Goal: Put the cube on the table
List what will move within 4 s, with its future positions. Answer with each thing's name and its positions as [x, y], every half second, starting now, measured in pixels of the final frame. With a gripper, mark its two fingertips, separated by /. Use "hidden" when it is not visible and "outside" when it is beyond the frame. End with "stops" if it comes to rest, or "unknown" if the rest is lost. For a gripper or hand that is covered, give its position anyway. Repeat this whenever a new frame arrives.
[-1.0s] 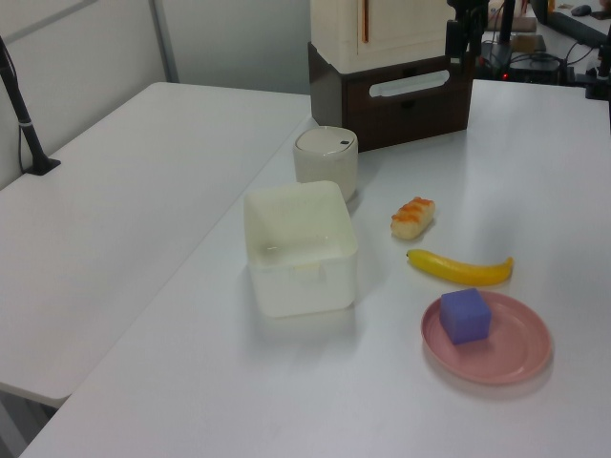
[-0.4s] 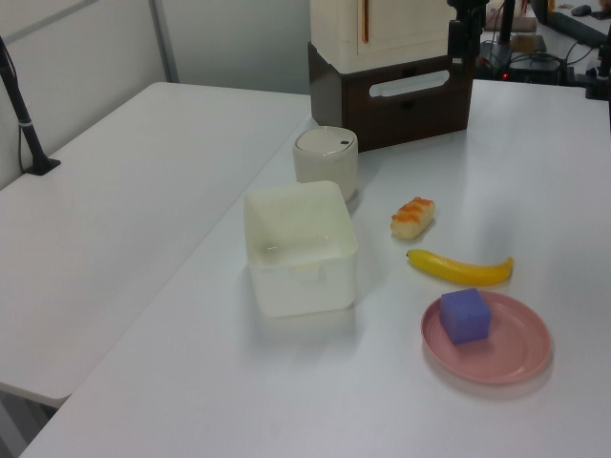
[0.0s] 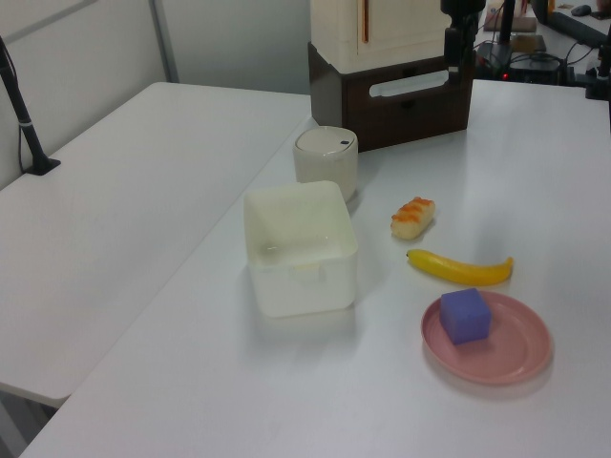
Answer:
purple cube: [465, 316] [465, 316] [465, 316] [465, 316] [464, 316] [459, 300] [448, 254] [455, 220] [475, 219]
gripper: [466, 64]/[455, 83] [461, 98]/[459, 121] [474, 165]/[489, 192] [464, 232]/[485, 264] [459, 297]/[482, 331] [460, 299]/[474, 321] [444, 238]/[454, 258] [442, 192]/[450, 212] [445, 138]/[449, 163]

